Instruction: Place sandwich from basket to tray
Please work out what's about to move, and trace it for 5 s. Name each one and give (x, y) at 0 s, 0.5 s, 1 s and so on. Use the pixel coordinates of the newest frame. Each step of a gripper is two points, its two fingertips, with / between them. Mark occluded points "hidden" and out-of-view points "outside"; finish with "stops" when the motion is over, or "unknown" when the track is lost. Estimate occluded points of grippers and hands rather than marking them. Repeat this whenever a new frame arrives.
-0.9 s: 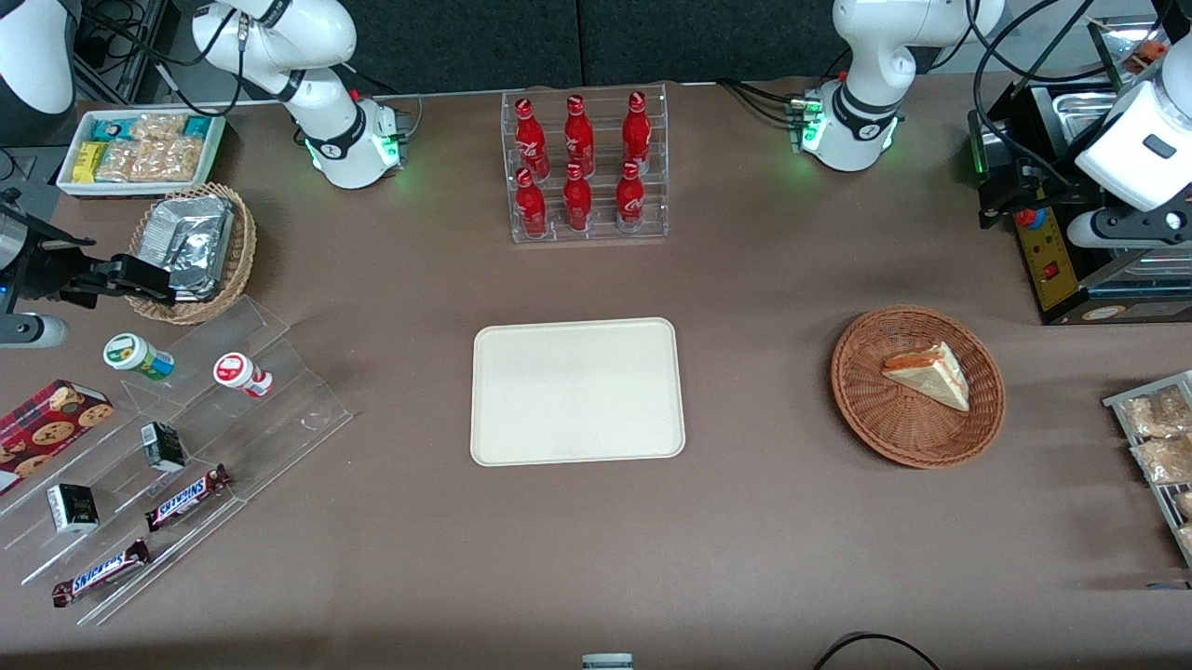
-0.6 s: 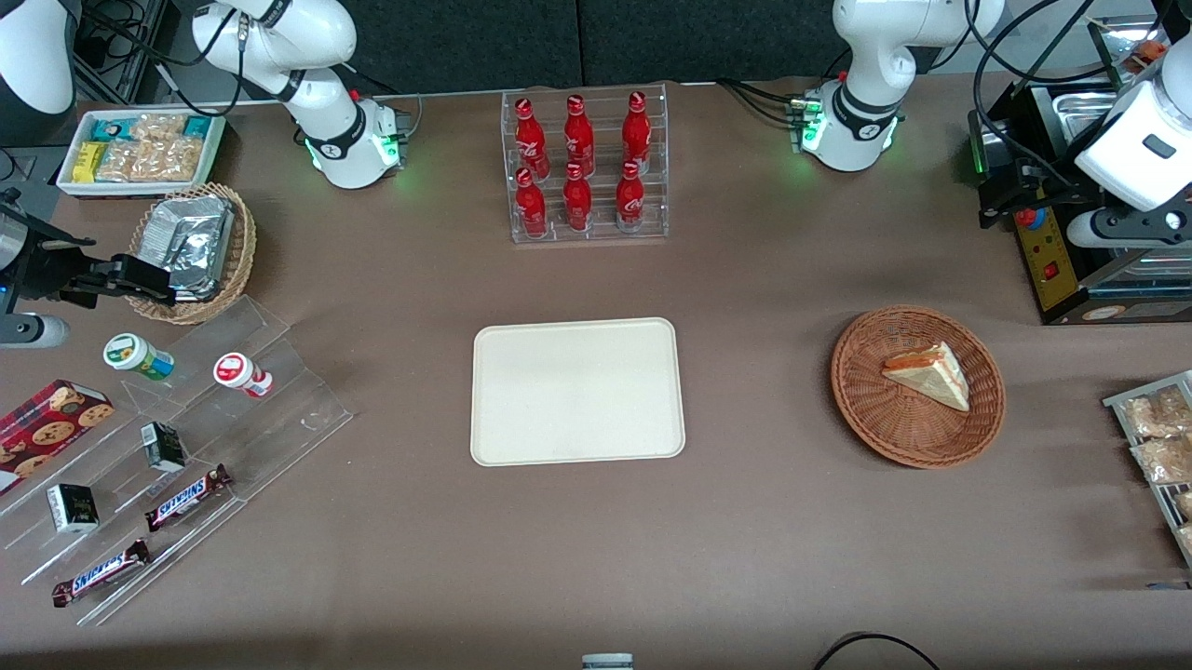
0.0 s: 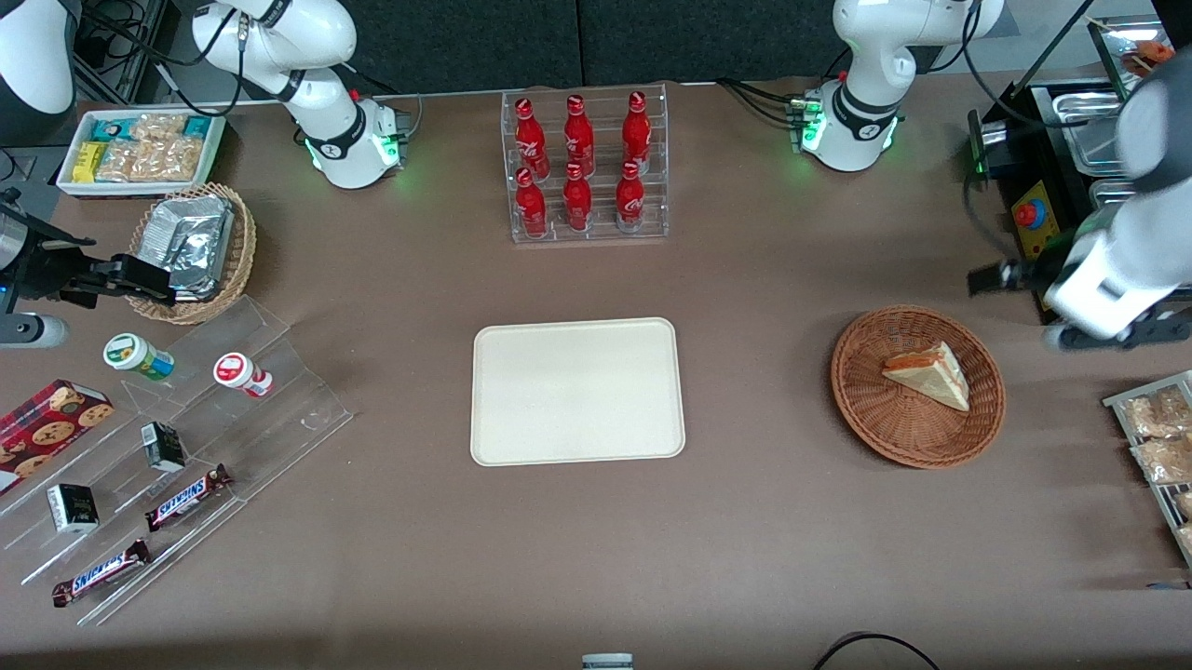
triangular sandwich: (933, 376) (933, 376) (933, 376) (933, 376) (933, 376) (879, 380) (781, 375) (668, 365) (639, 369) (615, 374) (594, 378)
gripper: (973, 290)/(1041, 282) (970, 344)/(1012, 306) (980, 368)/(993, 321) (939, 390)/(949, 344) (918, 387)/(925, 359) (873, 378)/(879, 368) (779, 352)/(788, 345) (661, 336)/(670, 332) (579, 354)/(587, 352) (586, 362)/(595, 361) (592, 364)/(600, 363)

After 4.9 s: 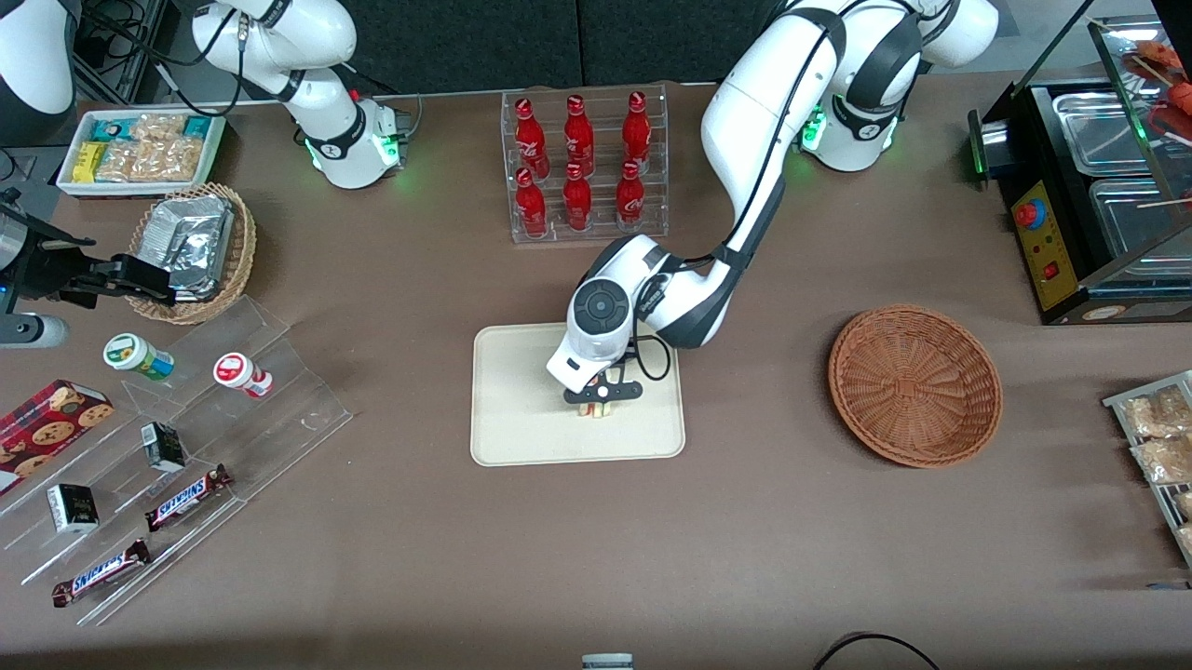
gripper: (592, 364)/(601, 363) (581, 367)/(609, 365) (592, 350)/(645, 346) (718, 320)/(780, 313) (882, 267)/(949, 271) (961, 217)/(1036, 219) (989, 181)/(1071, 183) (995, 202)/(1075, 201) (978, 200)/(1060, 202) (989, 201)/(1070, 202) (990, 201)/(1072, 202)

